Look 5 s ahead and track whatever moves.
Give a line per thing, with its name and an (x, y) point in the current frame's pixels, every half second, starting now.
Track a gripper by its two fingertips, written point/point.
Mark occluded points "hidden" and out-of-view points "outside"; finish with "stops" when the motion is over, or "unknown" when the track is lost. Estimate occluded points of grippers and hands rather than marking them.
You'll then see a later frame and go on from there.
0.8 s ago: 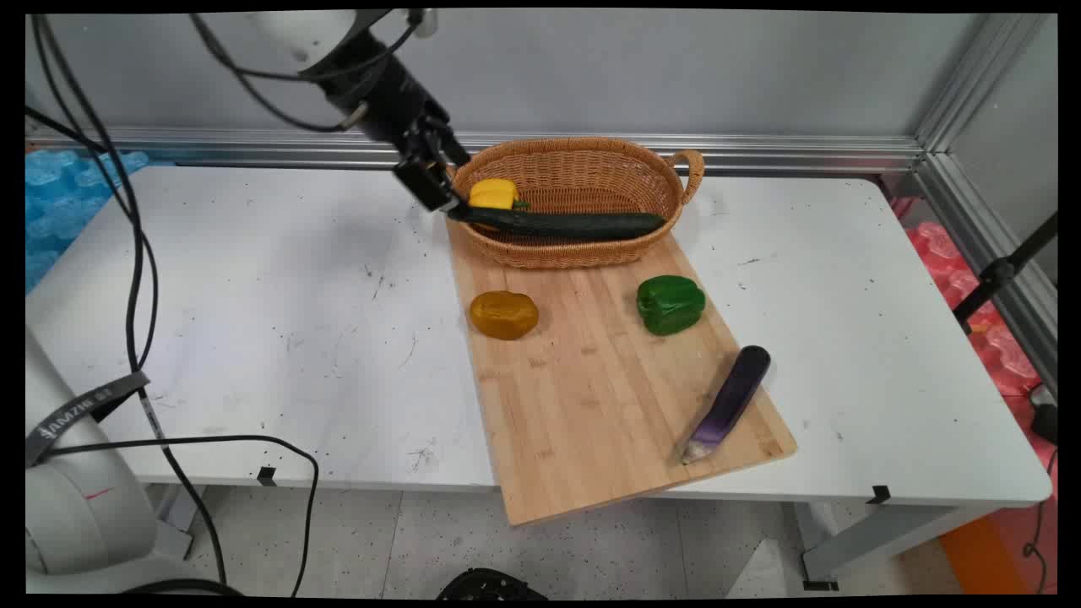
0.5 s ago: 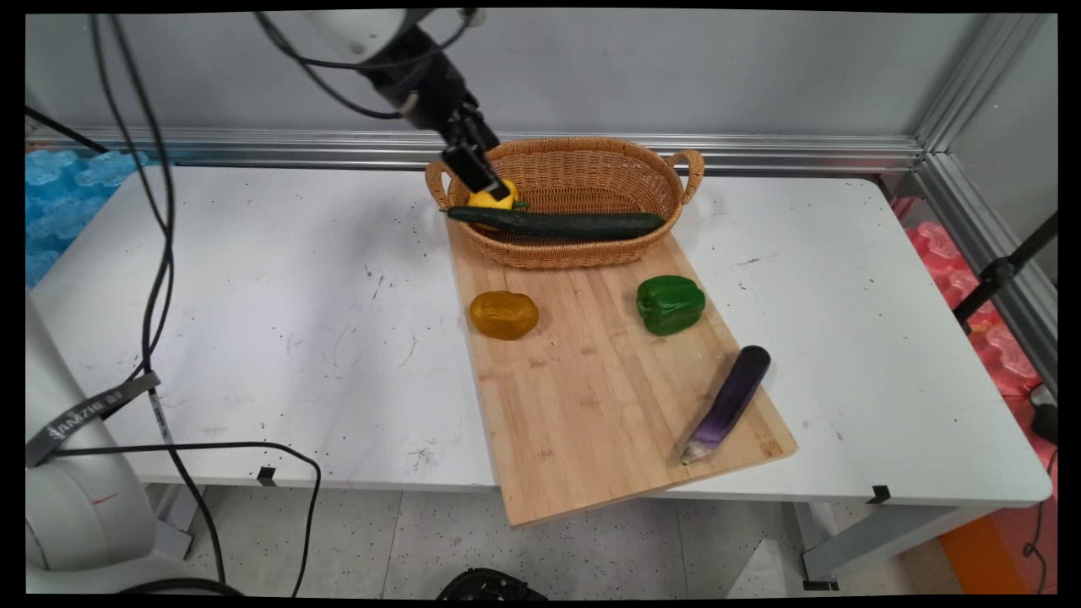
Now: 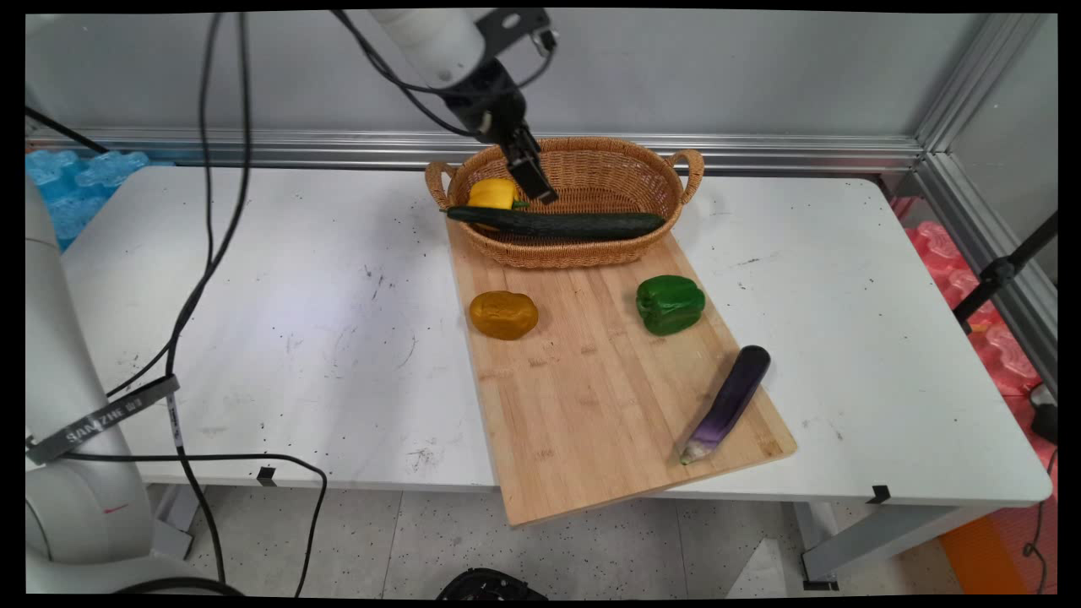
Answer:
dark green cucumber: (556, 223) (556, 223) (556, 223) (553, 212) (545, 202) (537, 192) (528, 236) (518, 307) (530, 372) (550, 422) (562, 439)
robot gripper: (551, 201)/(535, 165) (574, 223)/(559, 191) (579, 236)/(570, 209) (575, 224)/(568, 200) (565, 214)/(563, 191) (554, 206)/(558, 183) (538, 251)/(548, 227) (518, 324)/(536, 297) (526, 390)/(545, 362) (546, 441)/(564, 412) (559, 459)/(578, 429)

